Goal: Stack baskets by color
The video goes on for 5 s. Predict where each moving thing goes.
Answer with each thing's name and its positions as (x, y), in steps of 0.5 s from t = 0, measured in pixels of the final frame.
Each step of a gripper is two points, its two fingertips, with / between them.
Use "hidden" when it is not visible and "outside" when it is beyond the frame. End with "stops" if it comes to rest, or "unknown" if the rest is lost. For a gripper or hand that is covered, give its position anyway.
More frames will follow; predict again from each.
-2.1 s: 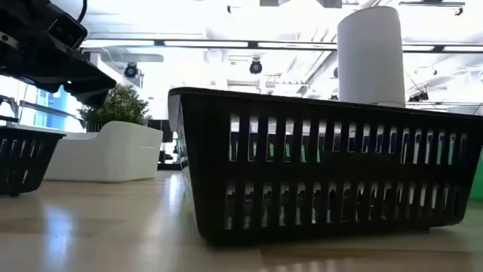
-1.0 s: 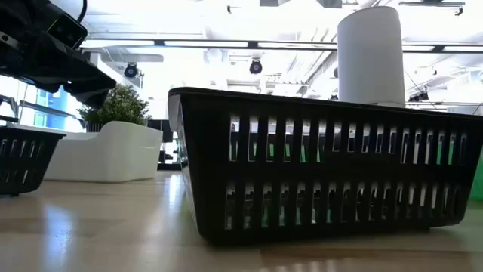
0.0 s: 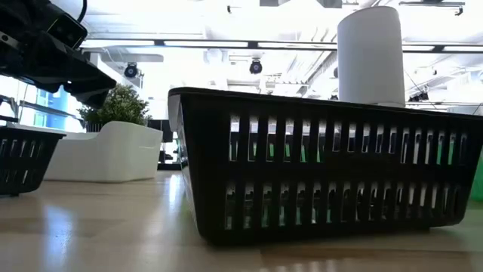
robot's left gripper: (114, 85)/(100, 77) (114, 85)/(100, 77) (114, 85)/(100, 77) (114, 85)/(100, 77) (119, 85)/(107, 77) (134, 68)/(127, 61) (134, 68)/(131, 66) (135, 103)/(131, 103) (119, 124)/(114, 125) (114, 139)/(109, 142) (106, 153)/(103, 154)

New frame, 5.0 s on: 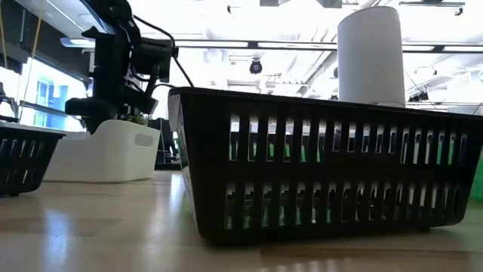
white plastic basket: (97, 153) (95, 153) (99, 150) (109, 129) (119, 107) (134, 90) (153, 63) (161, 49) (166, 55) (169, 56) (171, 59)
robot's left gripper: (106, 153)/(103, 154) (108, 154)/(107, 154) (115, 140)/(115, 140) (118, 128)/(118, 128) (132, 104)/(132, 104) (143, 91)/(143, 91) (159, 67)/(159, 67) (163, 55)/(163, 55) stops
robot's right gripper: outside outside outside outside outside outside outside/(471, 23) (441, 25)/(420, 34) outside outside outside

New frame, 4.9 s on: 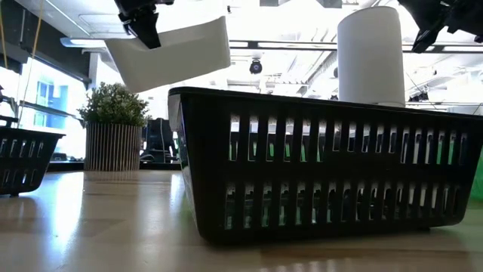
white plastic basket: (170, 55) (177, 74) (180, 91) (184, 88) (186, 80) (186, 77) (189, 70) (194, 64) (218, 75) (259, 69) (304, 57)
robot's left gripper: (160, 57)/(160, 57) (164, 72)/(164, 72) (167, 83)/(167, 83) (170, 73)/(170, 73) (172, 64)/(172, 65) (173, 60)/(173, 60) (176, 53)/(176, 53) (178, 53)/(179, 54) (188, 53)/(191, 55) (193, 52)/(195, 53) (193, 52)/(194, 54)
robot's right gripper: outside outside outside/(348, 2) (307, 5)/(309, 10) (254, 6)/(263, 13) (221, 32)/(233, 33) (223, 46)/(234, 49) (231, 56)/(232, 57) (247, 57)/(247, 57) (273, 46)/(273, 46) (320, 34)/(320, 34)

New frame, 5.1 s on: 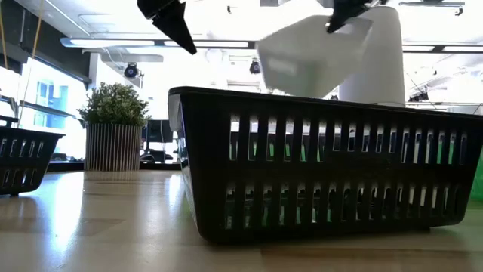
white plastic basket: (313, 55) (357, 65) (392, 75) (403, 83) (408, 90) (414, 97) (428, 107) (444, 117) (448, 121) (450, 122) (452, 132)
robot's right gripper: (330, 32)/(330, 32) (380, 45)/(380, 45) (416, 79)/(416, 79) (433, 80)/(433, 80) (445, 81)/(445, 81) (454, 89)/(454, 89) (455, 94)/(455, 94) (456, 102)/(456, 102) (455, 104)/(455, 104) (458, 105)/(458, 105) (472, 122)/(472, 122)

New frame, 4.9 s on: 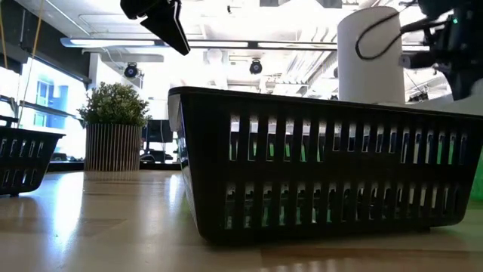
white plastic basket: (451, 126) (453, 141) stops
robot's left gripper: (188, 51)/(186, 54) (188, 51)/(186, 54) (187, 52)/(186, 54) (187, 52)/(186, 54) (189, 52)/(189, 54) (189, 59)/(191, 62) (188, 70)/(192, 70) (188, 71)/(190, 64) (169, 72)/(163, 65) (146, 78)/(134, 69) (141, 78)/(128, 69)
robot's right gripper: (462, 111)/(462, 111) (476, 122)/(476, 122) outside (481, 123)/outside (452, 111)/(469, 108) (413, 93)/(426, 93) (379, 59)/(382, 70) (400, 28)/(396, 43) (332, 20)/(329, 30) (296, 20)/(295, 30) (280, 34)/(280, 41)

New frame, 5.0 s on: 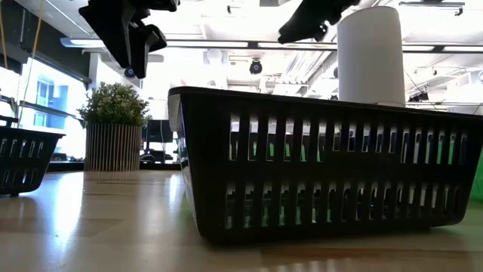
green slotted basket: (278, 170) (278, 170) (278, 170) (278, 170) (278, 170) (275, 153) (269, 110) (263, 67) (262, 95) (261, 123) (260, 151)
robot's left gripper: (141, 78)/(128, 69) (132, 66)/(120, 55) (130, 48)/(118, 35) (130, 47)/(117, 35) (130, 47)/(117, 35) (130, 48)/(117, 35) (133, 50)/(123, 38) (136, 56)/(132, 50) stops
robot's right gripper: (279, 35)/(278, 42) (289, 93)/(287, 95) (293, 137)/(290, 135) (296, 156)/(295, 153) (297, 158)/(297, 156) (298, 158)/(298, 158) (289, 112)/(290, 111) (258, 49)/(258, 49) (251, 71)/(251, 71) (257, 90)/(257, 90) (274, 123)/(274, 123)

